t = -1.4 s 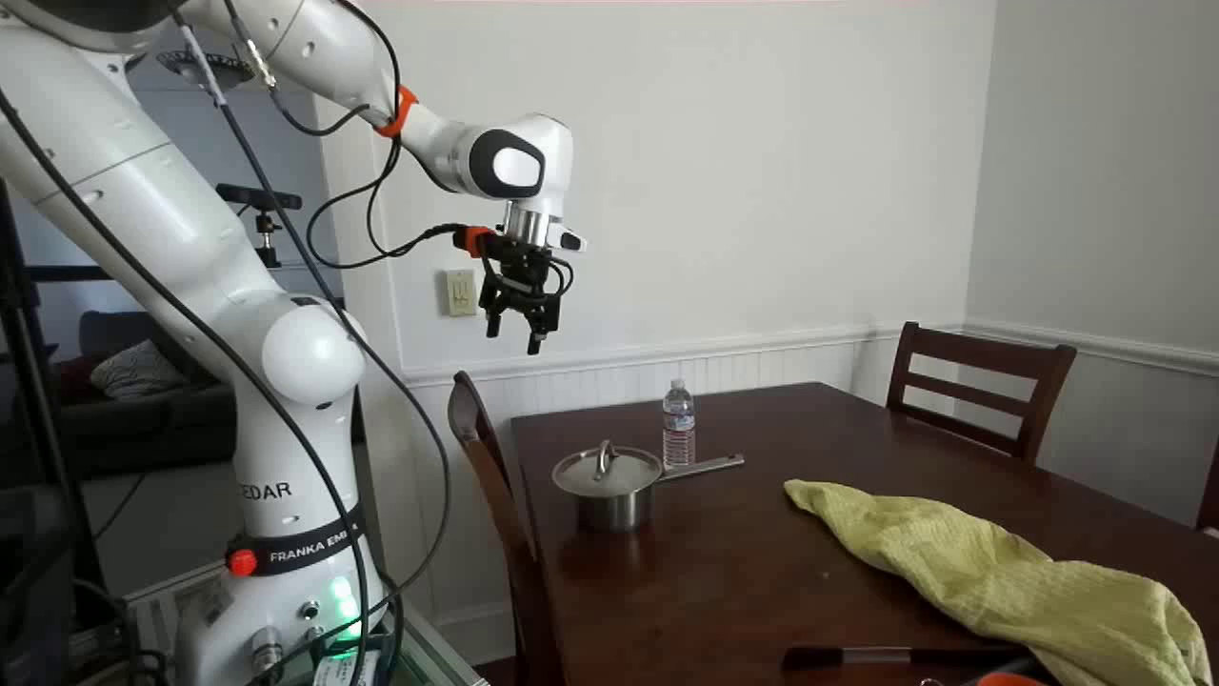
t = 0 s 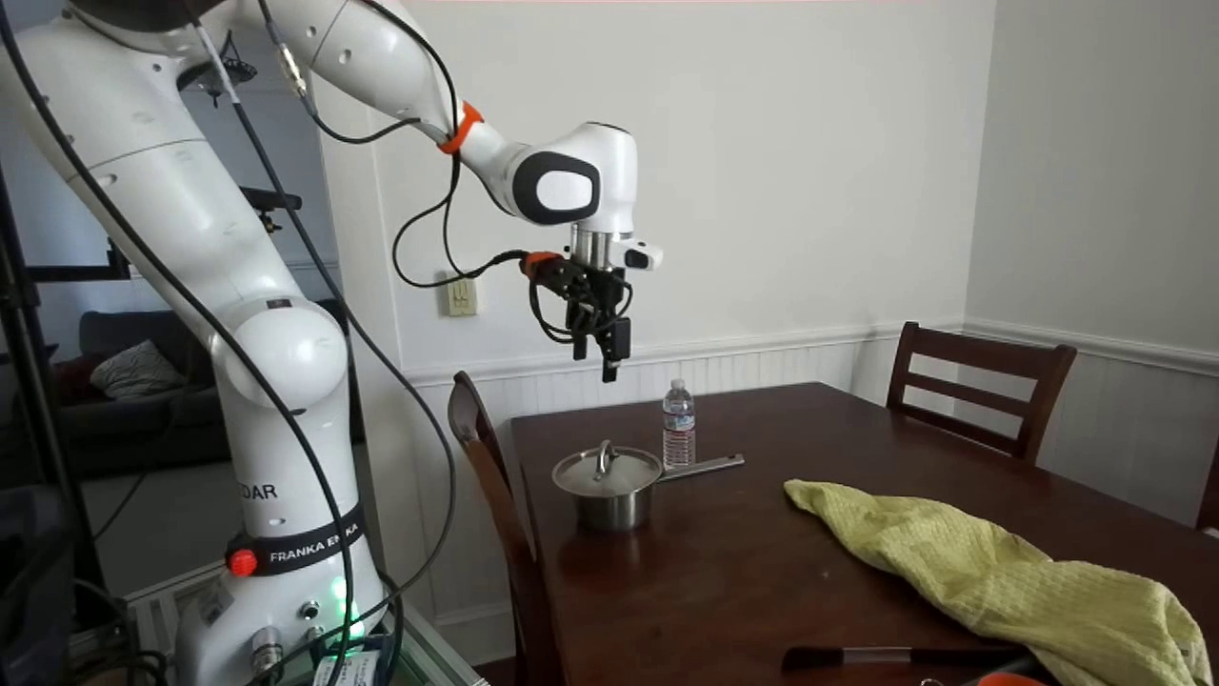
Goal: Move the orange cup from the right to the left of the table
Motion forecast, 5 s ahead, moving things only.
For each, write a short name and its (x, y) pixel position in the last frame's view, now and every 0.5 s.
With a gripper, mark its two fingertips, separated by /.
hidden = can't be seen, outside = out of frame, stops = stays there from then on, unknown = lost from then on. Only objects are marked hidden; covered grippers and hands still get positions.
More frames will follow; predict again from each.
orange plastic cup: (1009, 680) (1009, 680) (1009, 680) (1009, 680) (1009, 680) (1009, 680) hidden hidden hidden (987, 578) (913, 506)
gripper: (609, 381)/(583, 361) (725, 430)/(703, 398) (815, 489)/(800, 448) (842, 518)/(838, 473) (946, 684)/(966, 614) outside/(1109, 683) outside outside outside (978, 587)/(979, 585) (857, 445)/(856, 443)

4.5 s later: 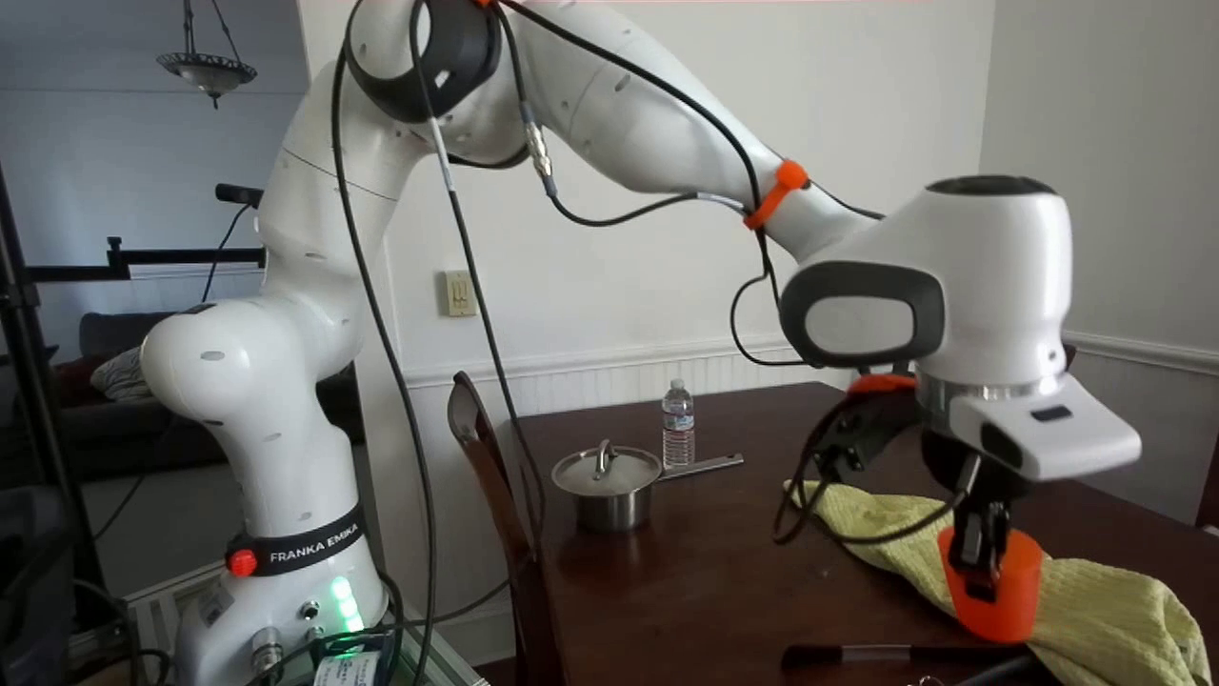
orange plastic cup: (992, 583) (918, 511) (844, 438) (751, 367) (680, 333) (632, 331) (619, 366) (617, 401) (622, 422) stops
gripper: (985, 603)/(985, 600) (860, 447)/(860, 445) (847, 446)/(847, 444) (755, 368)/(754, 367) (654, 318)/(653, 317) (650, 320)/(649, 319) (623, 374)/(622, 373) (625, 401)/(624, 401) (632, 425)/(631, 425) (633, 433)/(627, 423) (644, 361)/(623, 345)

